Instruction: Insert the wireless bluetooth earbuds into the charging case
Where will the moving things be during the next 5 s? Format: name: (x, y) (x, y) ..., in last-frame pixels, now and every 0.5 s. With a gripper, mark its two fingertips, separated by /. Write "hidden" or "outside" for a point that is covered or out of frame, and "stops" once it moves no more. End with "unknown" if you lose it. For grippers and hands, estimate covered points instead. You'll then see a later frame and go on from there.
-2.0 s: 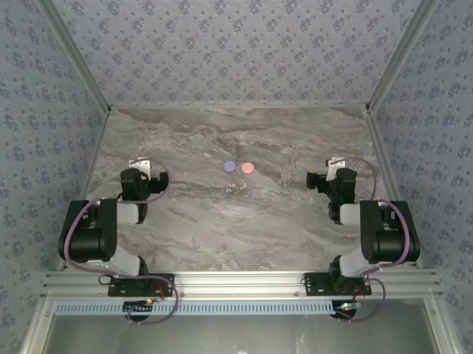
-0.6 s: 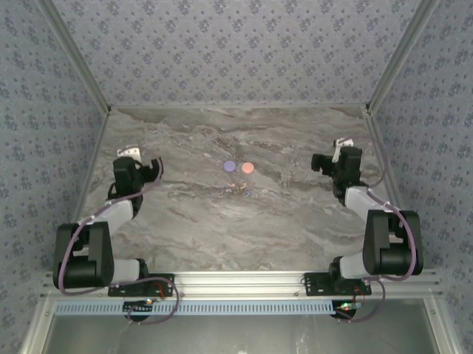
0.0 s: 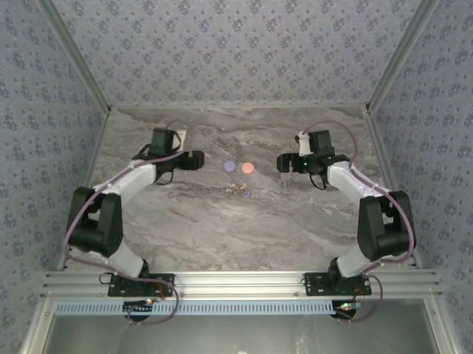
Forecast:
purple charging case: (230, 167) (230, 167) hidden hidden hidden hidden hidden (214, 170) stops
robot's left gripper: (180, 158)/(201, 158) (215, 154)/(232, 164) (221, 160)/(235, 170) (224, 163)/(234, 170) (213, 166)/(224, 169) (204, 171)/(223, 172) (186, 163)/(199, 159) (196, 166)/(201, 164) (201, 168)/(206, 166) (204, 169)/(208, 168) (203, 177)/(208, 176)
robot's right gripper: (280, 163)/(301, 163) (279, 168)/(299, 169) (281, 170)/(301, 171) (281, 171)/(301, 172) (275, 170)/(295, 170) (260, 169)/(280, 168) (240, 165)/(253, 163) (226, 171)/(228, 171) stops

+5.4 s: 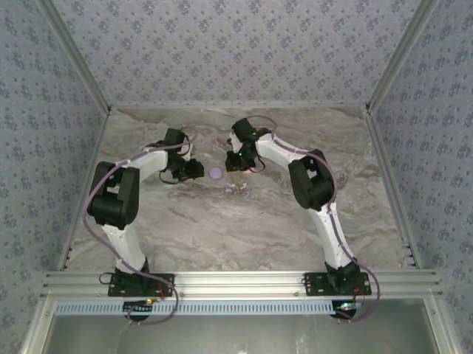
purple charging case: (216, 173) (216, 173) (216, 173) (216, 173) (215, 172) (214, 171) (214, 172) (214, 165) (228, 152) (234, 151) (235, 152)
robot's left gripper: (194, 177)/(202, 176) (200, 176)/(209, 170) (206, 179)/(214, 173) (208, 178)/(215, 172) (210, 176)/(216, 170) (212, 174)/(216, 169) (213, 174)/(216, 170) (211, 170)/(214, 167) (224, 148)/(226, 149) (232, 152)/(233, 153) (233, 153)/(234, 154)
robot's right gripper: (229, 170)/(232, 170) (223, 165)/(228, 166) (220, 168)/(226, 169) (219, 170)/(224, 171) (219, 169)/(223, 170) (219, 169)/(223, 170) (221, 171)/(225, 172) (238, 154)/(244, 156) (245, 148)/(251, 147) (240, 149)/(244, 146) (237, 153)/(239, 149)

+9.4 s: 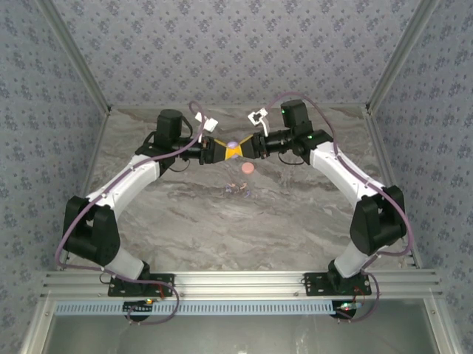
purple charging case: (233, 150) (232, 155) (231, 158) (231, 159) (233, 160) (233, 162) stops
robot's left gripper: (231, 151)/(233, 153) (231, 149)/(233, 151) (230, 157)/(231, 161) (231, 158)/(232, 163) (231, 161)/(232, 165) (233, 164)/(234, 168) (234, 165)/(235, 169) stops
robot's right gripper: (235, 150)/(238, 147) (243, 146)/(248, 143) (238, 160)/(243, 154) (237, 163)/(242, 155) (239, 157)/(245, 151) (238, 158)/(244, 151) (236, 158)/(239, 154) (238, 156)/(245, 151) (241, 156)/(248, 150) (241, 158)/(249, 151) (239, 162)/(243, 157)

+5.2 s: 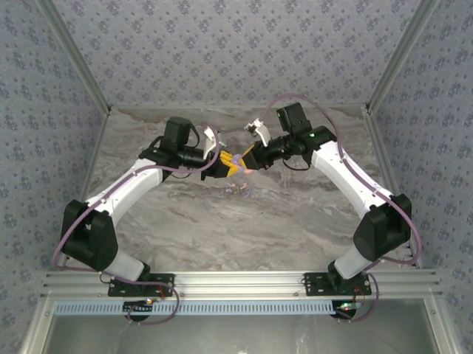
purple charging case: (236, 163) (238, 161) (239, 158) (239, 157) (238, 156) (235, 153) (231, 151) (227, 152) (226, 154) stops
robot's left gripper: (237, 165)/(237, 169) (238, 163)/(238, 167) (241, 158)/(241, 165) (241, 161)/(242, 164) (240, 160)/(241, 163) (236, 157)/(237, 160) (233, 154)/(234, 156) (228, 157)/(230, 159) (228, 159)/(229, 161) stops
robot's right gripper: (239, 163)/(241, 160) (241, 159)/(243, 157) (243, 155)/(244, 153) (243, 155)/(247, 150) (247, 151)/(254, 146) (262, 155)/(272, 152) (252, 187)/(261, 185) (248, 187)/(256, 187) (243, 187)/(251, 187) (243, 190)/(250, 190) (248, 192)/(252, 192)

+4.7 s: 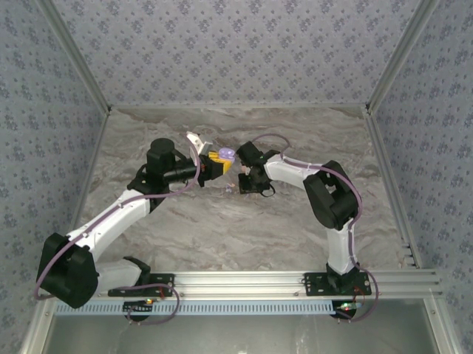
robot's right gripper: (244, 191)/(250, 191) (252, 193)/(255, 192) (255, 196)/(264, 193) (252, 194)/(260, 194) (254, 194)/(261, 194) (255, 195)/(261, 195) (256, 196)/(261, 196) stops

